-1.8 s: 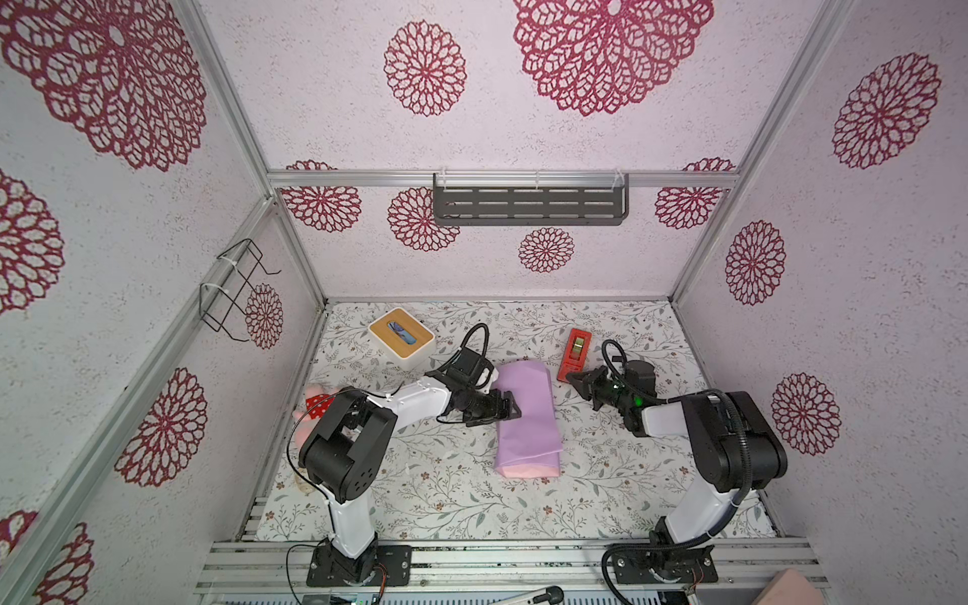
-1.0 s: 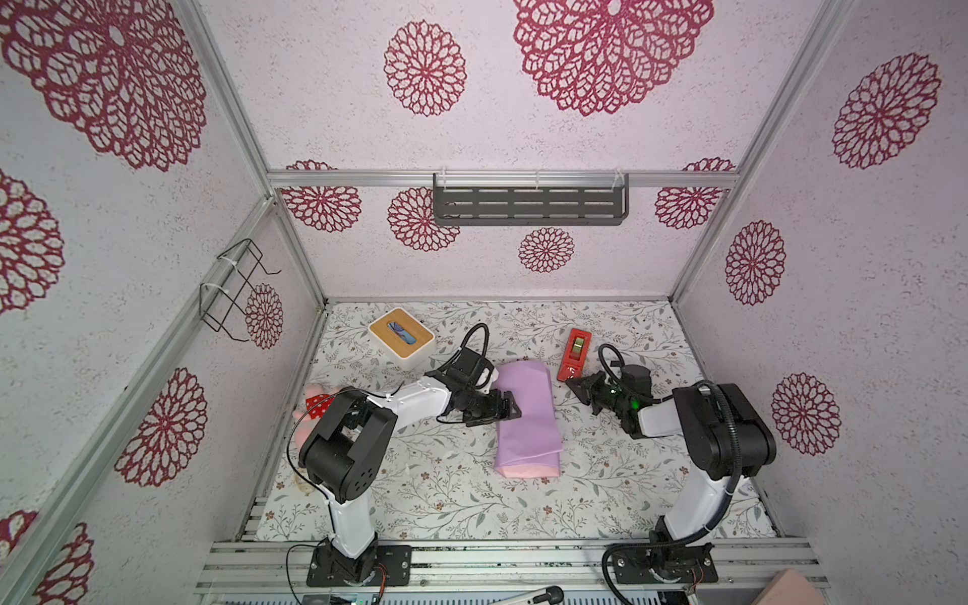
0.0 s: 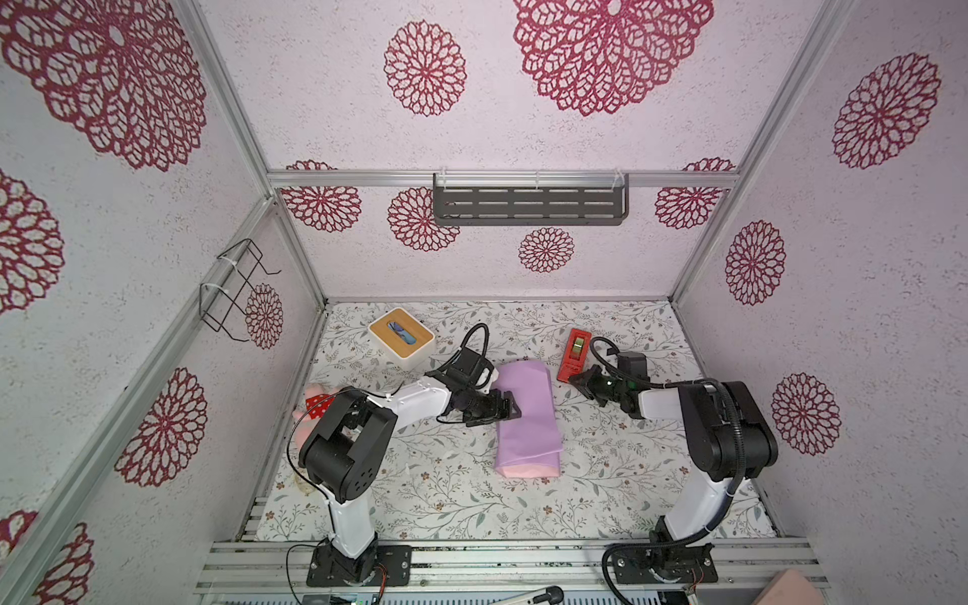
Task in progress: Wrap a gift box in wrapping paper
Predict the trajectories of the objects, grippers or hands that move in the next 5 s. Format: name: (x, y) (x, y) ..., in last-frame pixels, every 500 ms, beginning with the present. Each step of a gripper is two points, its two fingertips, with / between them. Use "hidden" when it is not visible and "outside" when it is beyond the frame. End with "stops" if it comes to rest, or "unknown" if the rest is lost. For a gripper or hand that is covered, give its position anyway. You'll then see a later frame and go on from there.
robot's right gripper: (571, 379)/(572, 380) (578, 392)/(579, 393) (561, 400)/(561, 401) (552, 393)/(553, 394) (549, 394)/(550, 395) (550, 395)/(551, 396) stops

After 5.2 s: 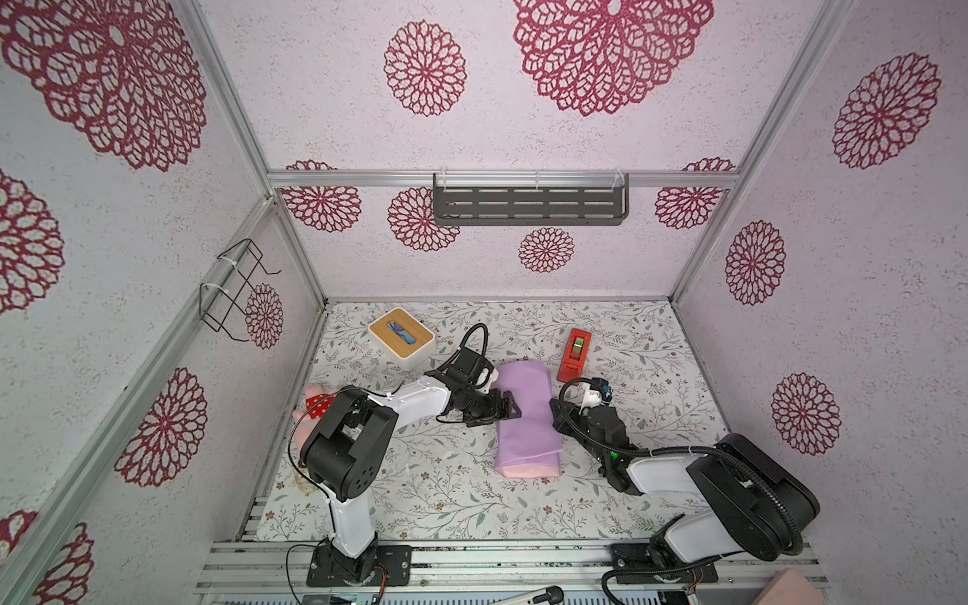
robot's right gripper: (550, 402)/(553, 403) (547, 405)/(554, 408) (554, 402)/(575, 409) (548, 381)/(568, 385) (536, 399)/(555, 400) (533, 400)/(552, 401) (532, 399)/(552, 402) (528, 400)/(549, 405) (526, 391)/(552, 400) (536, 391)/(562, 397) (539, 403)/(569, 407)

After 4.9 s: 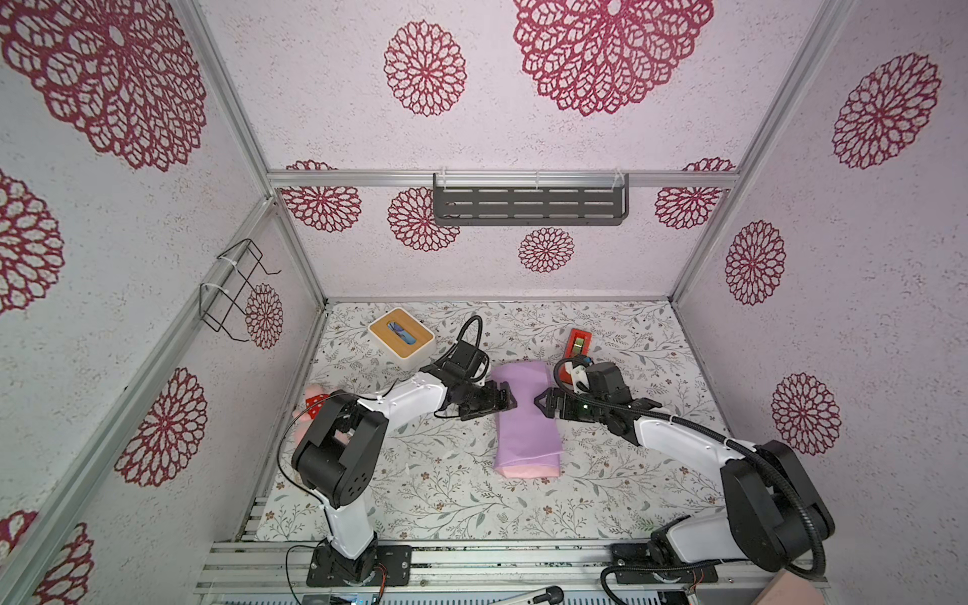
gift box in purple wrapping paper: (528, 417) (525, 417) (516, 403) (510, 393) (510, 393) (510, 393) (509, 390) (508, 388) stops
robot's left gripper: (486, 412)/(515, 404) (496, 422)/(514, 414) (490, 401)/(507, 393) (470, 418)/(497, 408) (482, 426)/(506, 422) (481, 427)/(501, 425) (483, 427)/(498, 426) (482, 427)/(497, 426) (481, 427)/(496, 426) (480, 428)/(495, 427) (474, 428)/(487, 427)
robot's right gripper: (535, 400)/(564, 404) (530, 418)/(553, 423) (519, 392)/(539, 399) (526, 404)/(555, 404) (531, 422)/(554, 418) (528, 420)/(546, 416) stops

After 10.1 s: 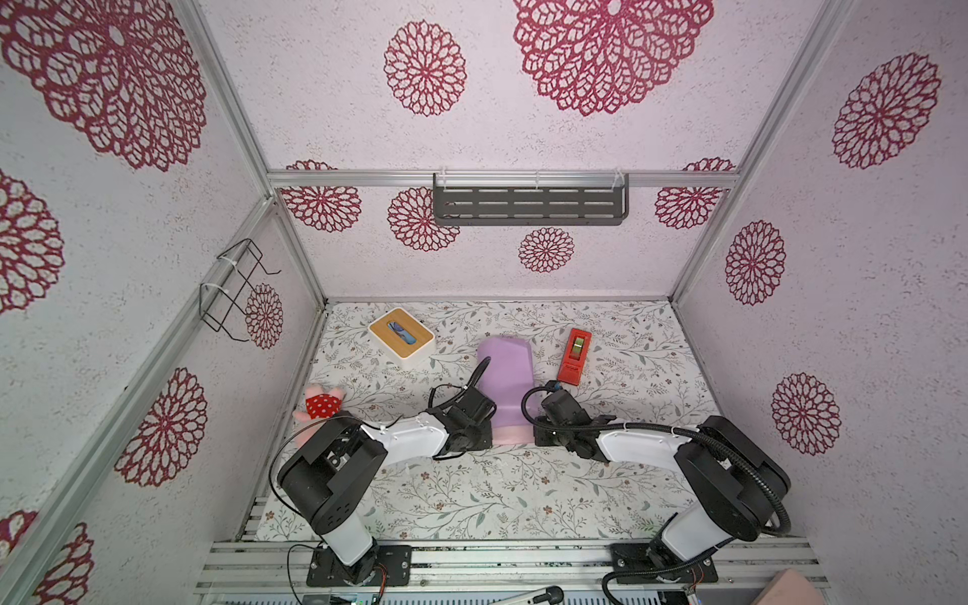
robot's left gripper: (480, 438)/(483, 438) (482, 437)/(483, 437) (484, 437)/(484, 437) (471, 432)/(493, 431) (465, 390)/(495, 402) (496, 377)/(514, 407) (502, 385)/(514, 415) stops
robot's right gripper: (535, 428)/(543, 428) (535, 428)/(543, 428) (537, 427)/(538, 427) (531, 425)/(545, 425) (544, 412)/(566, 411) (554, 417)/(575, 418) (556, 416)/(576, 418) (550, 414)/(568, 417) (546, 417)/(558, 419) (541, 425)/(550, 426) (536, 422)/(543, 422)

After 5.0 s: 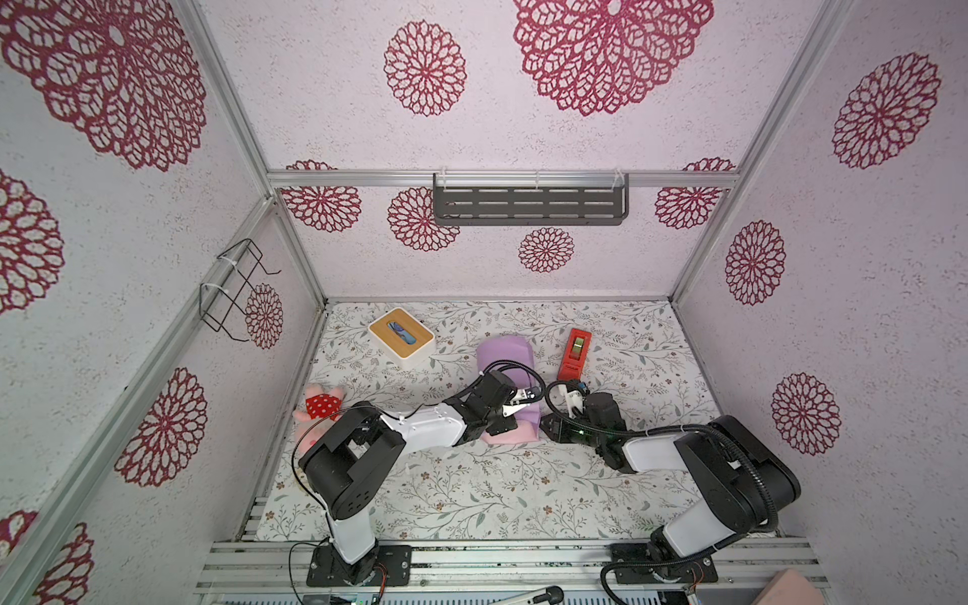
robot's right gripper: (536, 422)/(543, 422) (539, 425)/(548, 426) (535, 425)/(546, 424) (534, 420)/(539, 420) (537, 418)/(539, 418) (537, 418)/(539, 418) (532, 418)/(542, 419) (533, 394)/(550, 396) (526, 396)/(544, 399) stops

